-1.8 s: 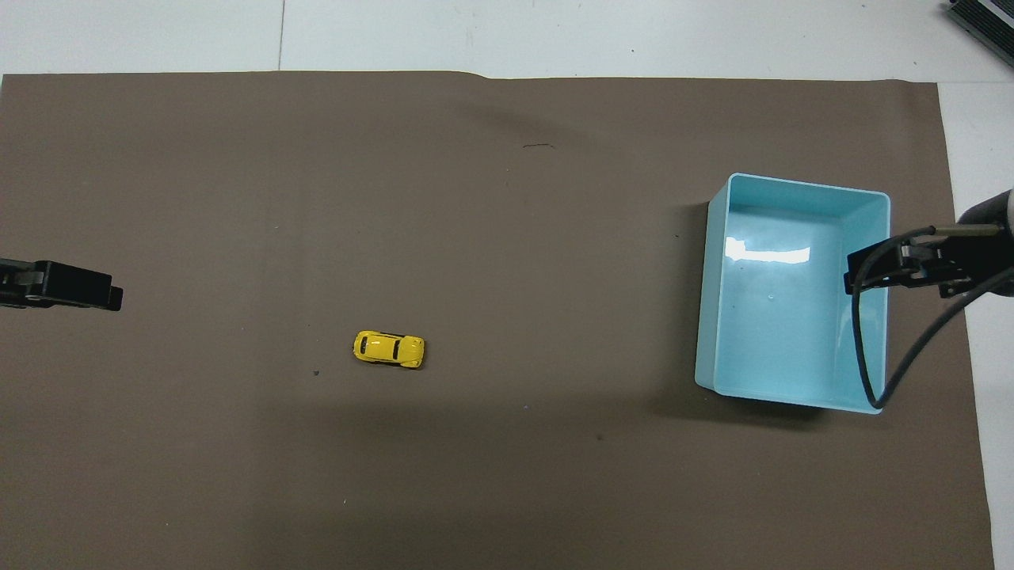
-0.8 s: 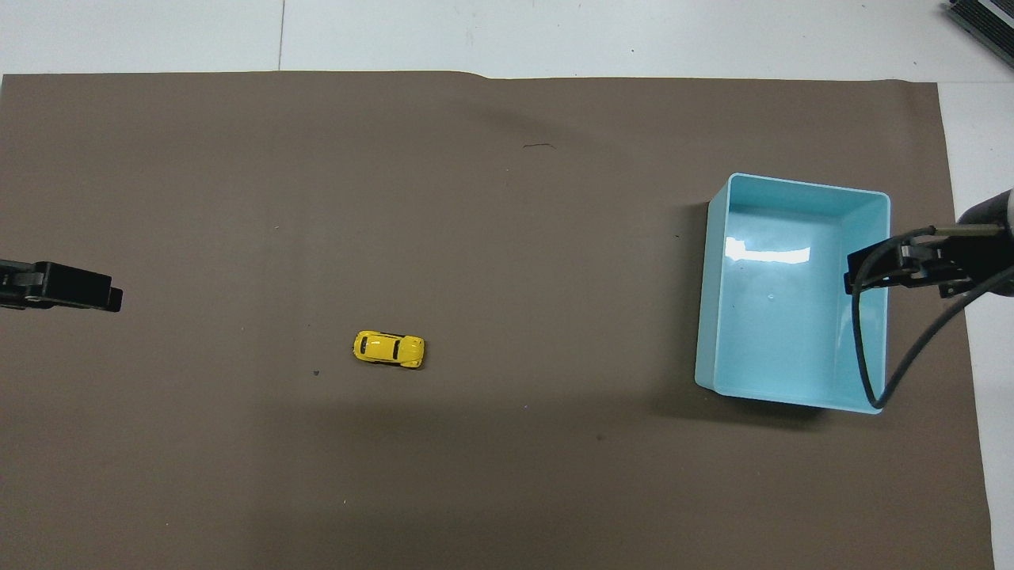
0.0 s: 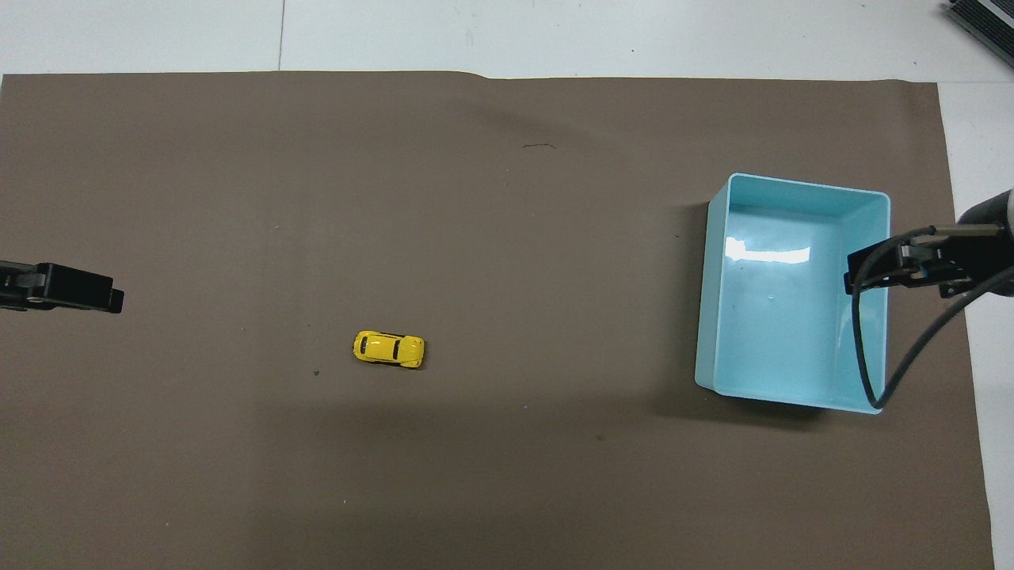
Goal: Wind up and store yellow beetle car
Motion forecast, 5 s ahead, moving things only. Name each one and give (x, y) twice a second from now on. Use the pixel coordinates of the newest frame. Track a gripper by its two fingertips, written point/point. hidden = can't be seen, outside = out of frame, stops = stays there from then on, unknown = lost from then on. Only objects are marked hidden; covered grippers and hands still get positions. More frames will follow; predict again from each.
yellow beetle toy car: (388, 348) (388, 348) (388, 348) (388, 348) (388, 348) (388, 348) (388, 348) (388, 348) (388, 348) (387, 343) (384, 325)
robot's left gripper: (112, 301)/(22, 300) (119, 306)/(30, 305) (129, 308)/(41, 324) (135, 298)/(62, 358) (168, 300)/(135, 377) (220, 318)/(211, 391) (304, 329)/(305, 395) (381, 326)/(386, 385) (381, 314)/(388, 370) (379, 310)/(387, 366) (383, 315)/(387, 342)

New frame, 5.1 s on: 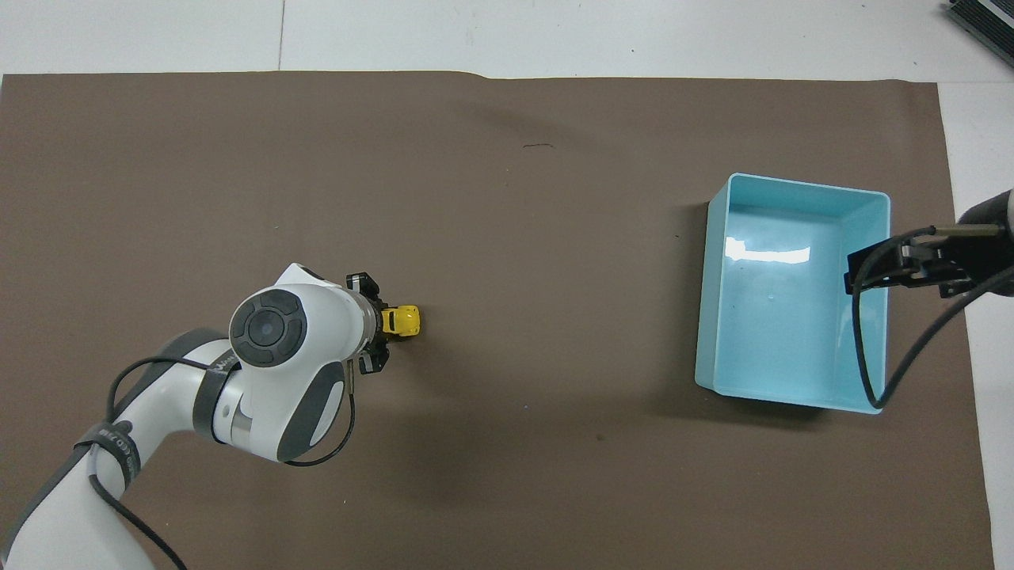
yellow beetle toy car: (383, 320) (396, 300) (408, 309) (391, 306) (366, 306) (342, 310) (338, 312) (433, 293) (601, 257) (660, 239) (662, 238)
robot's left gripper: (381, 307)/(386, 334) (392, 287)/(397, 313) (406, 294)/(410, 321) (388, 291)/(394, 317) (361, 292)/(369, 318) (335, 296)/(342, 322) (329, 297)/(336, 323) (309, 268)/(324, 321) (307, 265)/(322, 319) (308, 251)/(317, 307) (321, 224)/(314, 281)

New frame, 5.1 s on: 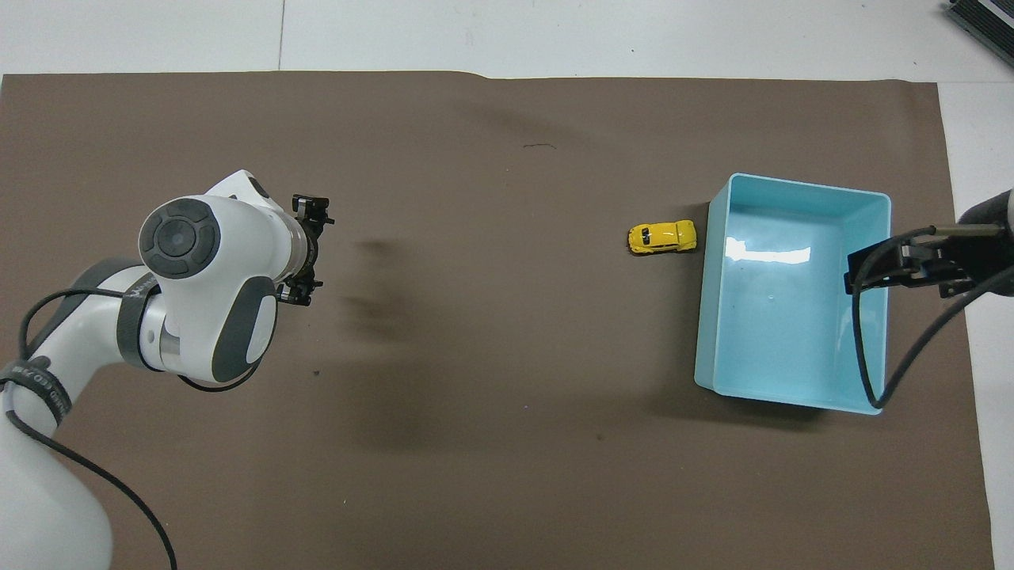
robot's left gripper: (326, 221)/(316, 278) (344, 201)/(321, 254) (320, 182)/(289, 234) (262, 194)/(216, 242) (231, 223)/(167, 255) (207, 246)/(136, 263) (153, 253)/(71, 263) (111, 251)/(20, 260) (96, 270)/outside (86, 287)/outside (82, 279)/outside
robot's right gripper: (941, 287)/(852, 284) (951, 268)/(862, 263) (947, 269)/(859, 246) (889, 280)/(818, 228) (799, 270)/(752, 208) (729, 259)/(700, 198) (691, 244)/(678, 183) (680, 240)/(670, 184) (670, 248)/(659, 195) (657, 247)/(651, 216) (648, 244)/(642, 216)

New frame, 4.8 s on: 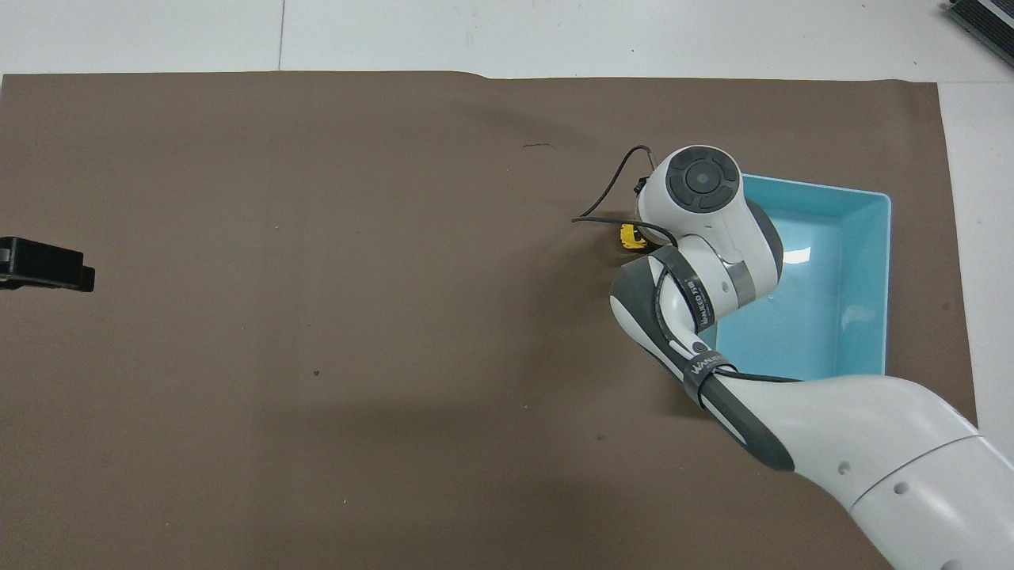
yellow beetle toy car: (654, 233) (657, 222) (663, 227) (696, 243) (737, 258) (787, 272) (791, 296) (781, 317) (777, 324) stops
robot's right gripper: (651, 246)/(645, 219) (654, 234)/(647, 204) (666, 243)/(648, 214) (695, 257)/(668, 232) (747, 269)/(715, 252) (813, 280)/(779, 273) (799, 305)/(768, 304) (790, 329)/(761, 328) (804, 323)/(755, 322) (851, 287)/(789, 284) (902, 270)/(832, 266)

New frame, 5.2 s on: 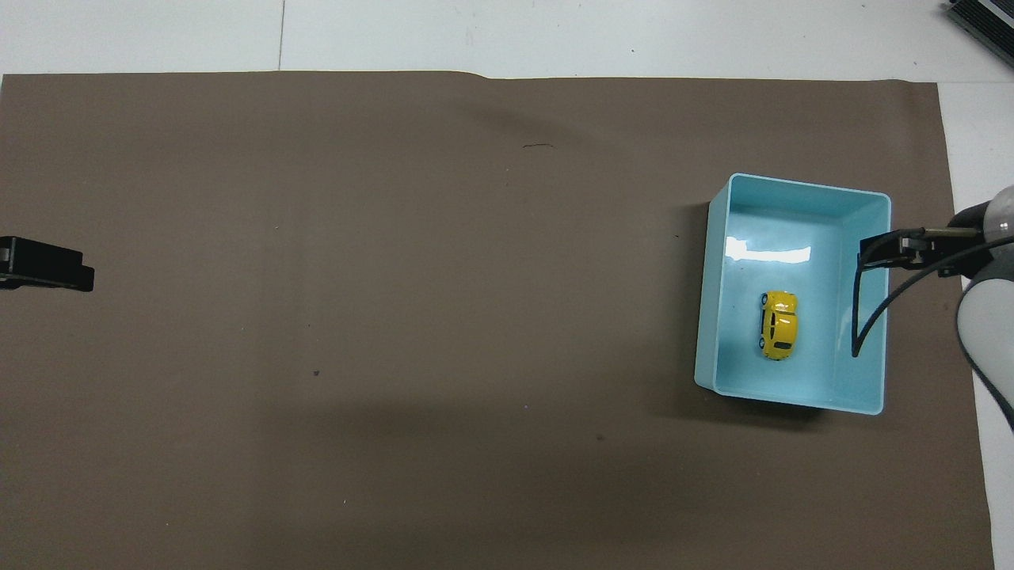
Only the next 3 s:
robot's right gripper: (937, 268)/(861, 262) (950, 276)/(864, 268) (927, 269)/(838, 270) (990, 280)/(894, 277) (988, 276)/(894, 273) (987, 283)/(893, 279) (984, 286)/(891, 283)

